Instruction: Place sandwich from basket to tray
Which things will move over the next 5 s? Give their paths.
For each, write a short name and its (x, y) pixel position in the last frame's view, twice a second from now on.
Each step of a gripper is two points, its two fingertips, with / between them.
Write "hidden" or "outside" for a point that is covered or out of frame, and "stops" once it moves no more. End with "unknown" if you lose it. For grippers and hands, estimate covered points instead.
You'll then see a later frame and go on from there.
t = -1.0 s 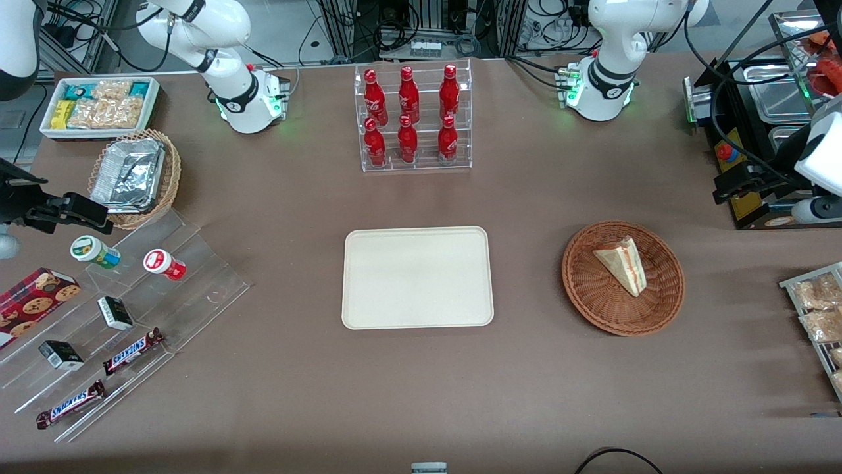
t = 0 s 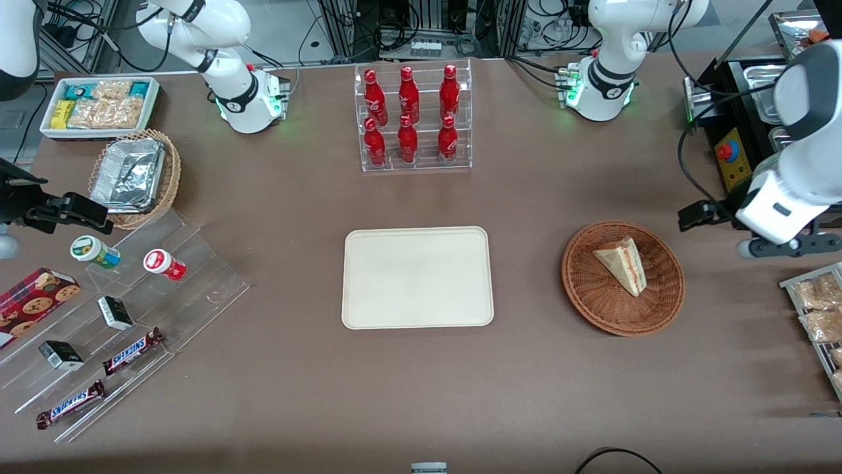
triangular sandwich: (622, 265) (622, 265) (622, 265) (622, 265) (623, 265) (624, 264) (625, 263) (597, 259) (522, 261) (467, 269) (451, 274)
gripper: (682, 228)/(730, 223) (661, 249)/(698, 234) (641, 255)/(672, 235) (626, 257)/(654, 237) (614, 264)/(640, 244) (615, 262)/(627, 253) (623, 252)/(629, 248) (593, 243)/(600, 241) (518, 241)/(526, 240) (469, 253)/(476, 253) (453, 261)/(459, 261)

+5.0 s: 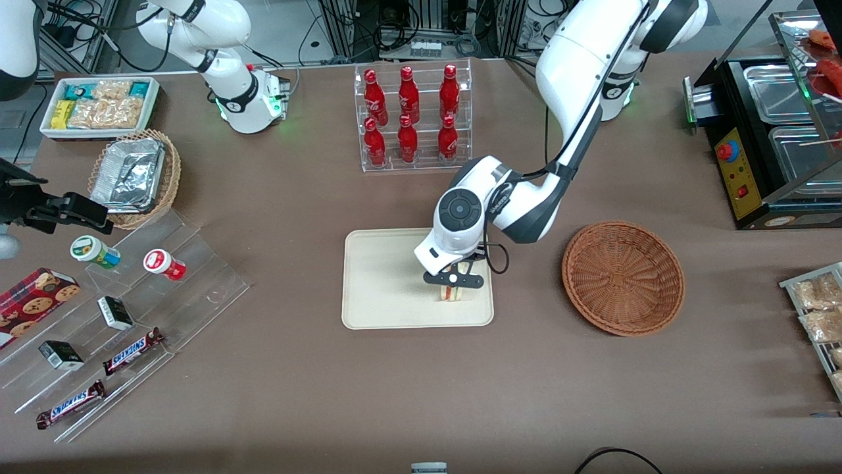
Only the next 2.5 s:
gripper: (453, 261)/(459, 261) (452, 268)/(458, 268) (434, 271)/(467, 272) (443, 289)/(483, 288) (505, 312)/(546, 306) (568, 309)/(612, 301)

